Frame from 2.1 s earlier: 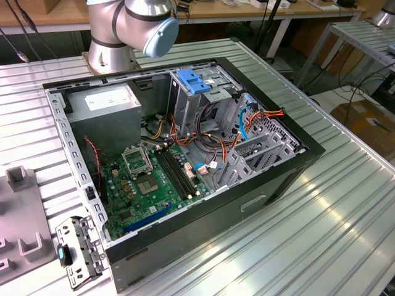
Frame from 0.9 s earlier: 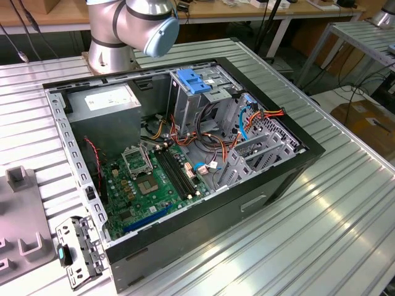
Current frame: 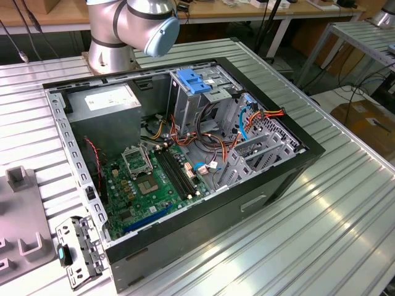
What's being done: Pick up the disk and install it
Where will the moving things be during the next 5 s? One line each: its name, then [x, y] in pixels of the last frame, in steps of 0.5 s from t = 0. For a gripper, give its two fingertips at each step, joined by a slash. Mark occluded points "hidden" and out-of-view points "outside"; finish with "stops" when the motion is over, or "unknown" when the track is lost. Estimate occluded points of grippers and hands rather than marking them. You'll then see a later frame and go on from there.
hard disk in blue caddy: hidden hidden hidden hidden hidden [1, 96] [1, 92] [2, 88] [3, 84] [4, 79] [5, 76]

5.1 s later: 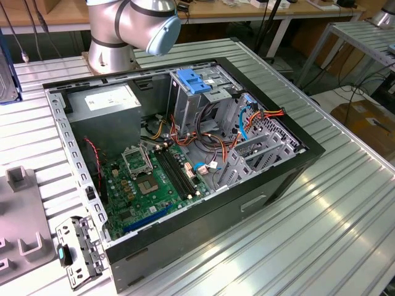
hard disk in blue caddy: [5, 75] [5, 72] [6, 70] [6, 70] [6, 70] [6, 71] [6, 72] [6, 73] [7, 71] [7, 68] [7, 65]

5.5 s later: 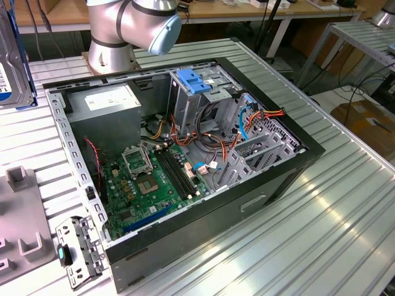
hard disk in blue caddy: [8, 63] [8, 63] [9, 62] [9, 61] [12, 59] [17, 54] [25, 54] [29, 55] [32, 57] [40, 58] [54, 56]
gripper: outside outside outside outside outside outside outside outside outside outside [16, 29]/[20, 41]

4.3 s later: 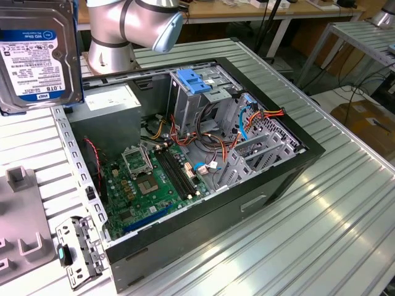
hard disk in blue caddy: [35, 59] [48, 57] [62, 55] [76, 53] [86, 52] [97, 51] [103, 51] [106, 51] stops
gripper: outside [8, 30]/[11, 42] [28, 28]/[32, 40] [46, 27]/[51, 38] [61, 25]/[67, 36] [72, 25]/[77, 35] [75, 25]/[81, 36] [79, 26]/[85, 37] stops

